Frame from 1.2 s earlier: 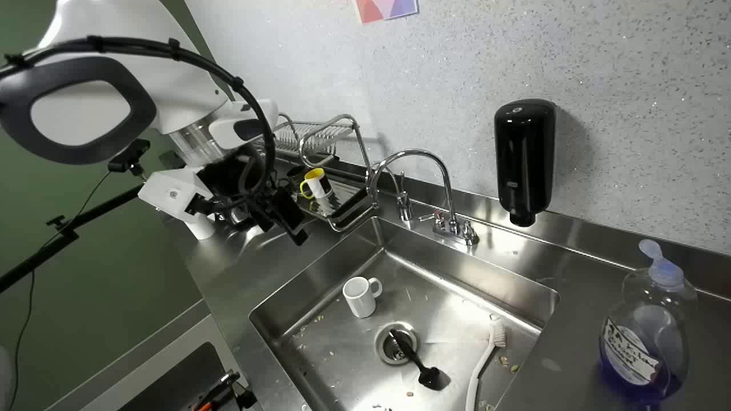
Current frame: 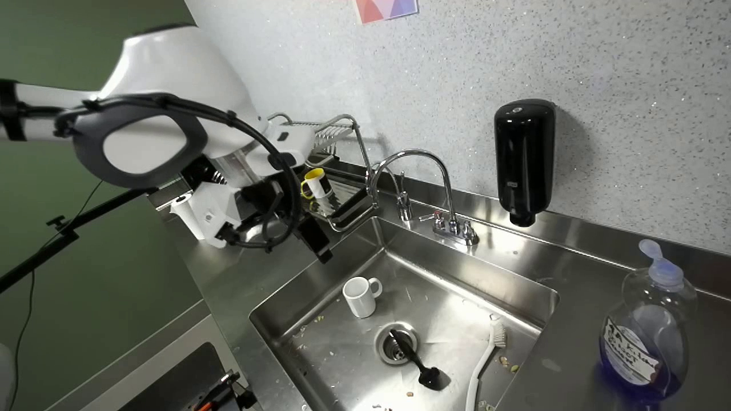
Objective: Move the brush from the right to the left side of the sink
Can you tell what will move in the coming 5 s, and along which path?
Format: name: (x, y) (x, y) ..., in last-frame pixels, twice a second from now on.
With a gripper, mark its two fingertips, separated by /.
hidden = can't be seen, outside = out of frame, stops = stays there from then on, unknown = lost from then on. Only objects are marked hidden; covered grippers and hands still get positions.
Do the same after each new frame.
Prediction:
gripper: (328, 257)/(304, 236) (387, 305)/(362, 280) (415, 330)/(389, 304) (431, 329)/(403, 307) (454, 361)/(423, 343) (479, 371)/(447, 356) (490, 375)/(458, 360) (499, 379)/(466, 363) (495, 381)/(468, 367) (487, 376)/(479, 372) (483, 369)/(478, 366)

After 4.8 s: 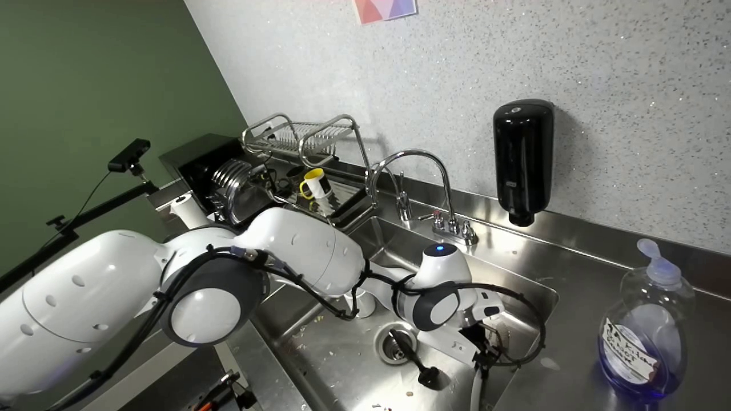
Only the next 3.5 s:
white dish brush: (482, 366) (464, 359) (429, 349) (386, 340) (366, 338) (352, 337) (337, 335) (329, 335)
gripper: (486, 373)/(481, 371) (475, 357)/(470, 356) (437, 349)/(433, 349) (382, 346)/(377, 348) (370, 346)/(365, 347) (337, 343)/(333, 345) (338, 337)/(327, 344) (333, 319)/(309, 339)

